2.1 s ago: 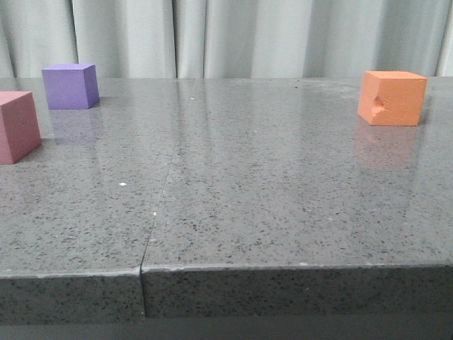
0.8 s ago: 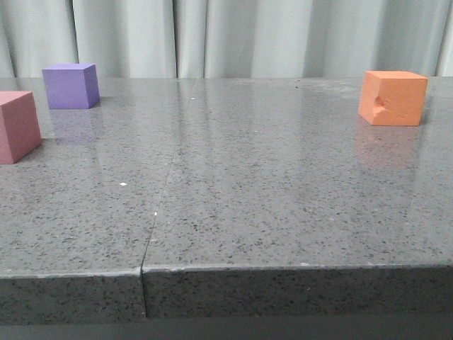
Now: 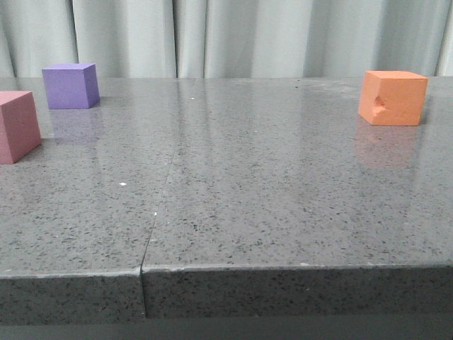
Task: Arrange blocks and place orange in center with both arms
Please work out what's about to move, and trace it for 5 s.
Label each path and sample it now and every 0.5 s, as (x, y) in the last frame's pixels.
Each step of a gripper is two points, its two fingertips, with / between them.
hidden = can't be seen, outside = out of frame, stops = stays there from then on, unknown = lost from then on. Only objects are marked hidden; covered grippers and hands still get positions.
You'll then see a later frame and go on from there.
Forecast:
orange block: (393, 98) (393, 98) (393, 98) (393, 98) (393, 98) (393, 98) (386, 77) (322, 60) (261, 79) (244, 100) (242, 105)
robot's right gripper: outside outside (422, 26)/outside (376, 55)/(424, 60) (365, 93)/(410, 98) (367, 98)/(404, 102) (361, 76)/(397, 81) (294, 55)/(330, 63) (228, 85)/(265, 94) (221, 93)/(258, 103) (214, 92)/(263, 104)

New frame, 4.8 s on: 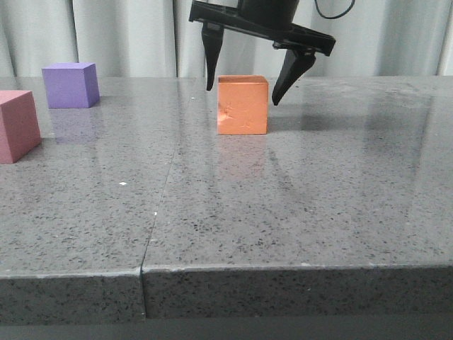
robot's right gripper: (215, 92)/(263, 104) (214, 74)/(264, 87) (238, 22)/(269, 30) (314, 51)/(314, 51) (383, 57)/(383, 57) outside outside outside stops

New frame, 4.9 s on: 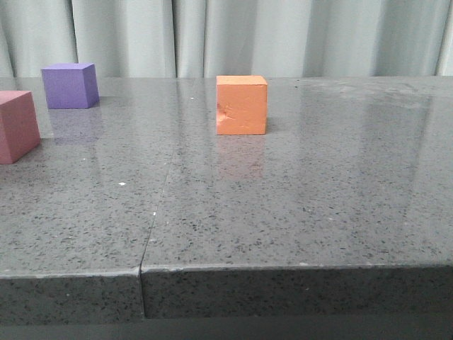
orange block: (242, 105) (242, 105) (242, 105) (242, 105) (242, 105) (242, 105) (243, 104) (231, 85) (186, 43) (101, 34) (33, 63)
robot's left gripper: outside outside outside outside/(192, 12) (234, 43)/(244, 61) (239, 76)/(251, 96) (240, 90)/(250, 107) (239, 90)/(249, 101) (181, 34)/(205, 37) (72, 21)/(103, 19) (18, 60)/(55, 58)

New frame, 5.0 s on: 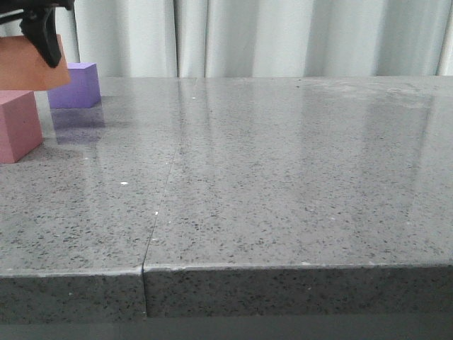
orange block: (33, 63) (37, 90) (35, 98) stops
robot's left gripper: (18, 60)/(55, 58) (24, 83)/(60, 81) (23, 92)/(59, 90) (17, 91)/(66, 88) (5, 38)/(50, 35) outside outside outside outside outside outside

